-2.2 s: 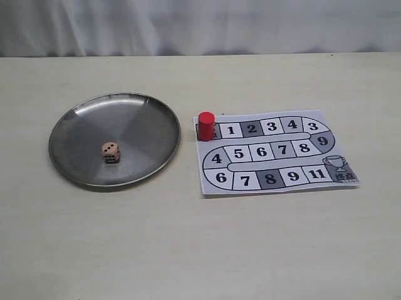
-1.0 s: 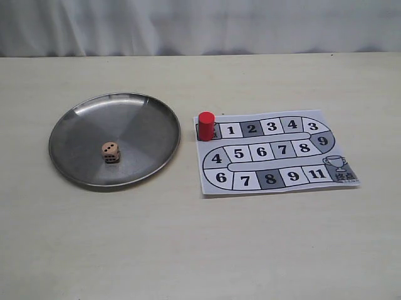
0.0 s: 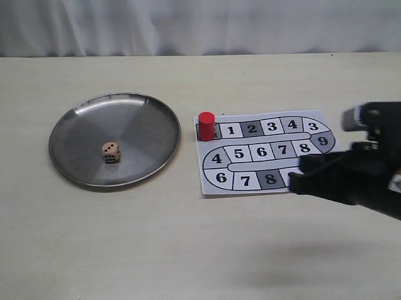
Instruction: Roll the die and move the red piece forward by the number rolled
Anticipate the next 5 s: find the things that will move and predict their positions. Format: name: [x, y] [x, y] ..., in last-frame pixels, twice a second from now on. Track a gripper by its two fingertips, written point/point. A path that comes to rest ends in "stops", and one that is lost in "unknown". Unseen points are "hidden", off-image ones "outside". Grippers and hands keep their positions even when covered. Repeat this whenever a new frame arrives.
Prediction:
wooden die: [111, 152] hidden hidden hidden [237, 55] [249, 94] [266, 127] [278, 133] stops
robot's right gripper: [307, 163]/[311, 163] [131, 142]/[168, 127] [94, 151]/[127, 134] [101, 157]/[120, 144] [198, 46]/[220, 40] [244, 114]/[263, 109] [238, 114]/[271, 105] [248, 107]/[267, 101] [301, 126]/[303, 126] [292, 129]/[295, 129] [291, 126]/[293, 125]

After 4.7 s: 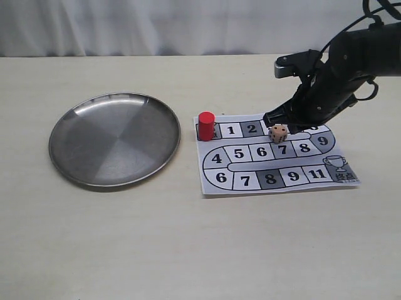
red cylindrical game piece: [206, 126] [206, 126] [206, 126] [209, 125] [220, 88] [228, 93] [236, 102] [247, 91] [250, 120] [252, 120] [253, 121]
robot's right gripper: [292, 129]/[295, 129] [265, 104]/[271, 104] [197, 117]/[226, 105] [200, 125]/[216, 117] [203, 99]/[219, 92] [221, 91]/[238, 85] [221, 122]/[237, 116] [243, 57]/[262, 52] [240, 121]/[256, 116] [242, 123]/[258, 118] [244, 66]/[274, 59]

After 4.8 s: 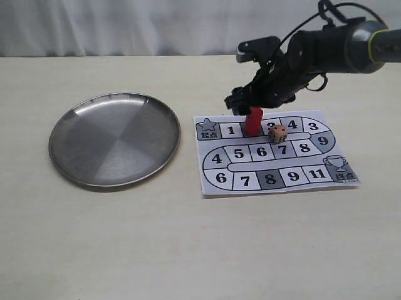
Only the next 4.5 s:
robot's right gripper: [236, 112]/[266, 103] outside outside outside outside outside outside outside stops

